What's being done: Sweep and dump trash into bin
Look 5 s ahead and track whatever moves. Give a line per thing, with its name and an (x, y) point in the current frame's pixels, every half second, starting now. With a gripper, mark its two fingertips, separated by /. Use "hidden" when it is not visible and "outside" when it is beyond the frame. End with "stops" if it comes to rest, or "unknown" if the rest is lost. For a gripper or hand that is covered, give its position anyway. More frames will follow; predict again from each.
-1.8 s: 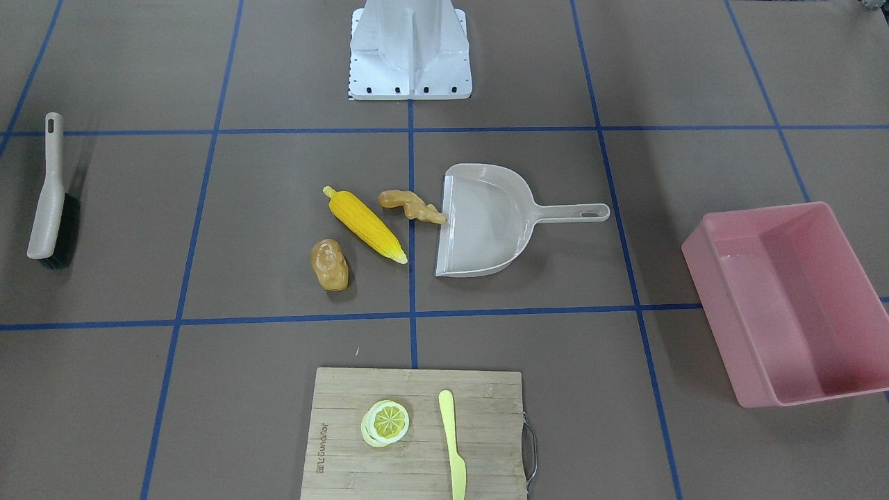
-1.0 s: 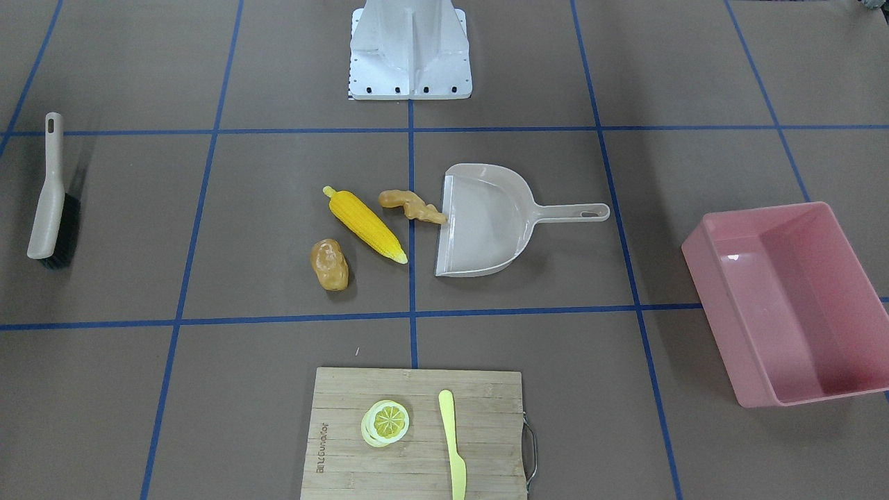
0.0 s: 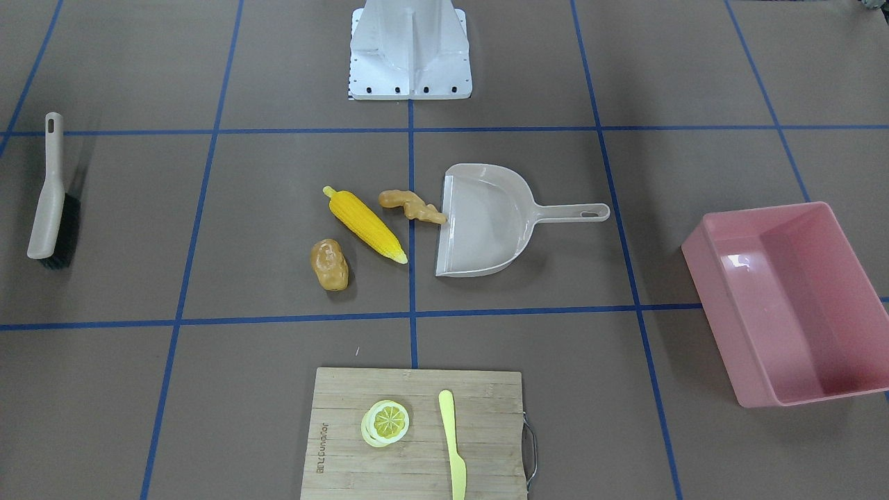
white hand brush with black bristles: (53, 206) (53, 206) (53, 206) (53, 206) (53, 206) (53, 206) (53, 206) (68, 203) (91, 200) (124, 199) (206, 212)
robot's left gripper: outside outside (883, 218)/(817, 185) (715, 225)/(669, 178) (643, 213)/(610, 163) (626, 223)/(601, 175) (563, 228)/(547, 186) (554, 224)/(544, 184) (550, 227)/(542, 187) (547, 233)/(538, 194) (541, 232)/(533, 192)
robot's right gripper: outside outside outside (32, 194)/outside (55, 164)/(8, 164) (72, 150)/(23, 152) (79, 147)/(31, 150) (72, 147)/(44, 149) (75, 145)/(62, 146) (135, 137)/(121, 139) (215, 151)/(201, 153)

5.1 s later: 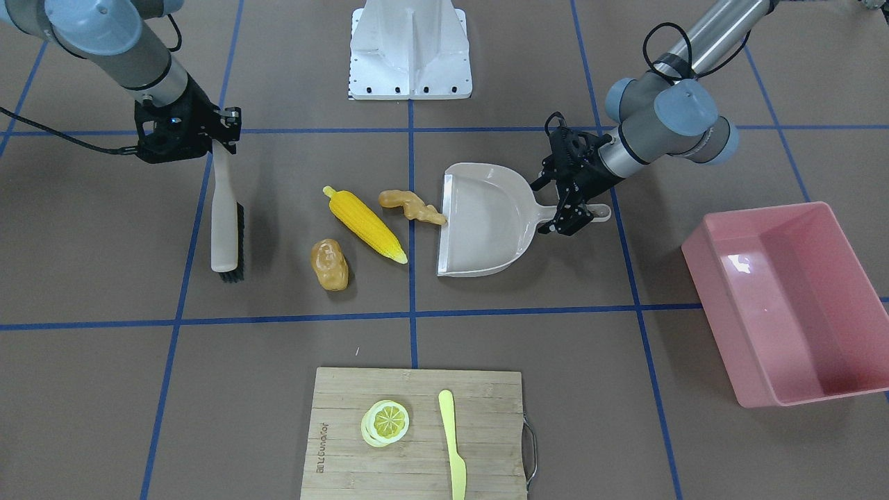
white hand brush with black bristles: (225, 215) (269, 235) (301, 236) (331, 234) (361, 228) (390, 213) (392, 208) (385, 206) (365, 197) (322, 171) (329, 163)
yellow corn cob: (367, 225) (367, 225) (370, 222) (374, 219) (381, 211) (391, 195) (394, 191) stops
tan ginger root: (413, 207) (413, 207) (413, 207) (413, 207) (416, 202) (424, 189) (427, 184) stops
brown potato: (329, 264) (329, 264) (349, 261) (371, 258) (395, 252) (425, 244) (427, 242) (420, 242) (411, 241) (398, 239) (397, 242)
robot's right gripper: (231, 153)/(217, 155) (272, 173)/(257, 175) (300, 175)/(286, 177) (331, 175)/(318, 178) (352, 166)/(339, 170) (377, 156)/(364, 160) (394, 149)/(381, 154) (391, 142)/(378, 147) (349, 126)/(334, 128) (341, 107)/(328, 105) (348, 97)/(335, 94)

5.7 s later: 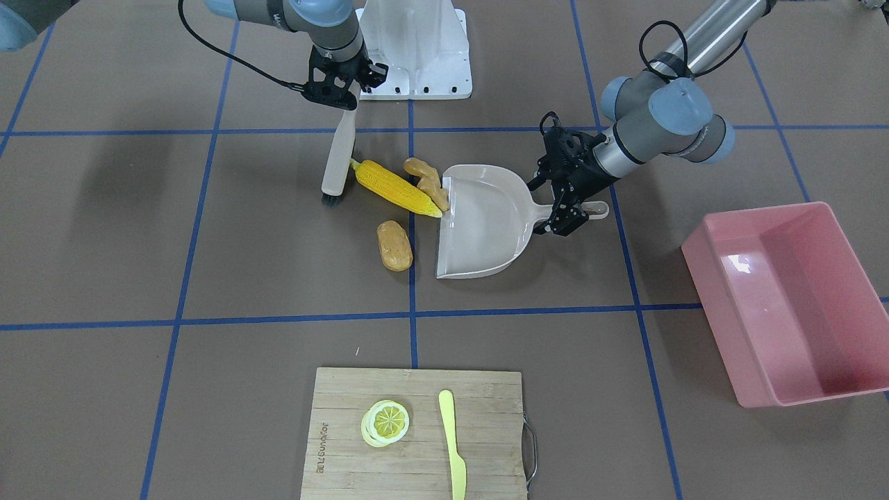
white hand brush with black bristles: (339, 151) (374, 169) (409, 186) (437, 192) (453, 187) (445, 181) (391, 193) (363, 211) (378, 236) (395, 254) (416, 236)
yellow corn cob: (397, 189) (423, 207) (449, 226) (468, 236) (480, 237) (478, 236) (477, 235) (476, 235) (476, 235) (478, 234) (485, 228)
tan ginger root: (428, 182) (435, 183) (441, 183) (448, 184) (454, 185) stops
brown potato: (394, 246) (399, 253) (403, 260) (406, 263) (406, 261) (406, 261) (406, 261) (409, 260) (418, 258) (429, 255) (451, 252)
robot's right gripper: (370, 91)/(357, 88) (405, 111)/(393, 108) (441, 127)/(428, 124) (468, 134)/(454, 132) (481, 119)/(468, 116) (473, 111)/(459, 108) (409, 121)/(395, 119) (359, 150)/(344, 150) (357, 194)/(343, 195) (383, 200)/(370, 202) (410, 180)/(397, 181)

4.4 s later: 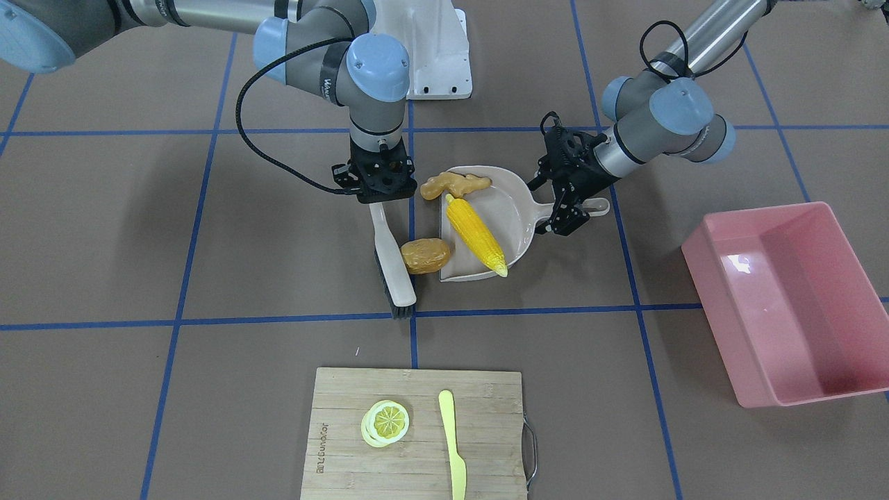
white hand brush with black bristles: (392, 257) (412, 239) (433, 221) (443, 212) (450, 206) (401, 191) (342, 181) (281, 199) (213, 215) (127, 224) (44, 232)
white dustpan: (496, 221) (496, 221) (496, 221) (494, 221) (491, 221) (485, 217) (480, 212) (480, 199) (486, 189) (509, 186) (537, 184)
yellow corn cob: (476, 235) (484, 229) (492, 223) (494, 222) (494, 221) (485, 219) (477, 215) (479, 201) (489, 188) (520, 180) (555, 173)
tan ginger root: (454, 185) (459, 183) (464, 182) (461, 183) (456, 184) (446, 183) (437, 178) (435, 164) (437, 152) (451, 142) (469, 135)
brown potato: (425, 256) (448, 252) (470, 249) (477, 249) (480, 250) (473, 248) (467, 243) (468, 230) (481, 221) (523, 221) (568, 221)
robot's left gripper: (537, 232)/(528, 192) (537, 232)/(528, 192) (537, 231)/(528, 192) (537, 231)/(528, 191) (534, 228)/(526, 193) (529, 218)/(525, 203) (527, 211)/(523, 197) (528, 195)/(524, 181) (550, 195)/(543, 179) (567, 187)/(556, 169) (621, 183)/(605, 166)
robot's right gripper: (379, 203)/(366, 205) (406, 183)/(392, 185) (430, 163)/(416, 164) (442, 151)/(429, 153) (445, 147)/(432, 149) (415, 127)/(401, 128) (347, 119)/(333, 118) (275, 140)/(259, 139) (189, 165)/(173, 163) (112, 164)/(97, 163) (63, 167)/(49, 167)

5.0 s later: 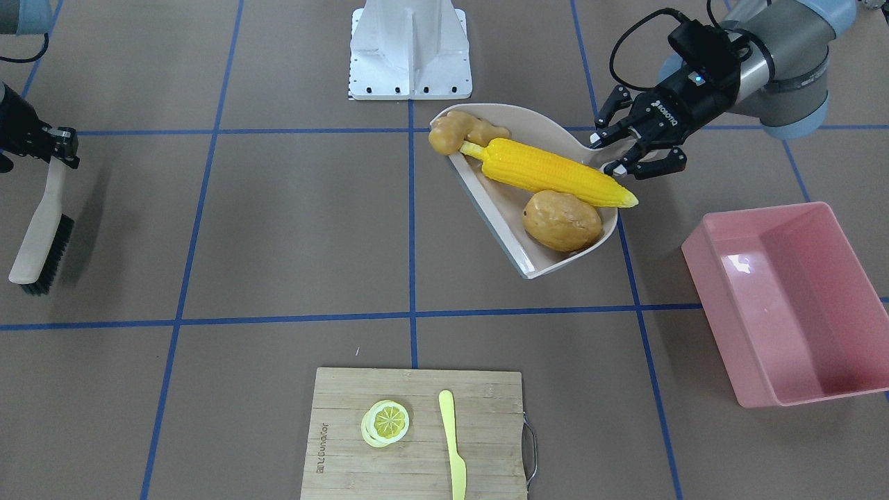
white hand brush with black bristles: (44, 232) (32, 226) (19, 220) (10, 215) (10, 216) (10, 217) (15, 213) stops
white dustpan: (532, 183) (637, 199) (742, 214) (823, 227) (828, 230) (831, 232) (801, 218) (790, 211) (784, 206) (784, 203) (780, 200)
yellow corn cob: (550, 172) (649, 184) (748, 195) (828, 208) (846, 224) (863, 240) (831, 234) (823, 275) (818, 308) (810, 305) (806, 303)
tan ginger root: (464, 133) (572, 158) (680, 184) (763, 203) hidden hidden hidden hidden (765, 317) stops
brown potato: (563, 221) (666, 227) (769, 234) (850, 244) (861, 264) (870, 283) (831, 277) (799, 330) (774, 372) stops
robot's left gripper: (617, 182)/(601, 166) (677, 184)/(658, 169) (752, 186)/(733, 173) (818, 187)/(800, 177) (819, 192)/(810, 185) (808, 191)/(806, 185) (785, 179)/(783, 173) (764, 160)/(768, 155) (762, 156)/(769, 152) stops
robot's right gripper: (65, 167)/(50, 166) (44, 159)/(30, 160) (33, 151)/(20, 152) (31, 155)/(17, 155) (31, 155)/(17, 156) (30, 156)/(17, 156) (35, 156)/(12, 157) (30, 157)/outside outside outside outside

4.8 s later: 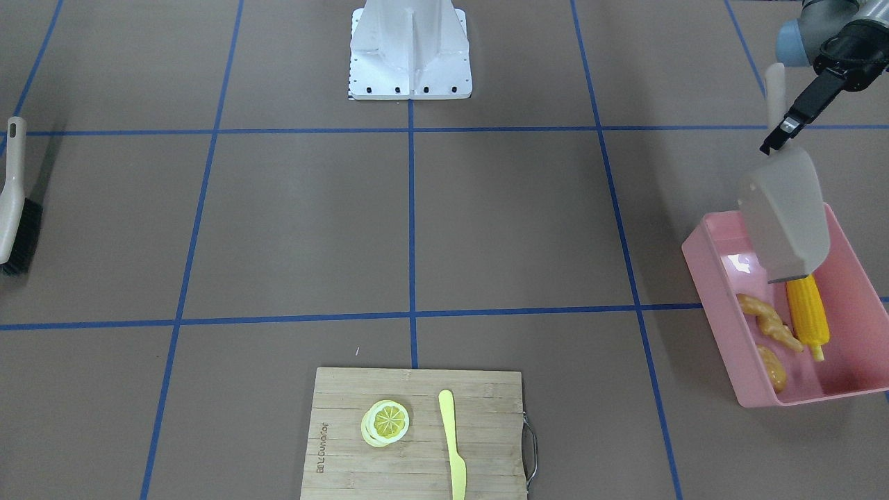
white dustpan: (785, 201) (770, 197) (753, 193) (687, 195) (621, 198) (561, 208) (506, 224) (493, 229) (484, 234) (475, 238) (474, 239)
robot's left gripper: (765, 154)/(768, 148) (772, 158)/(762, 146) (778, 166)/(759, 154) (774, 175)/(754, 164) (692, 183)/(679, 171) (594, 197)/(586, 183) (554, 220)/(550, 206) (537, 240)/(534, 225) (527, 239)/(524, 224) stops

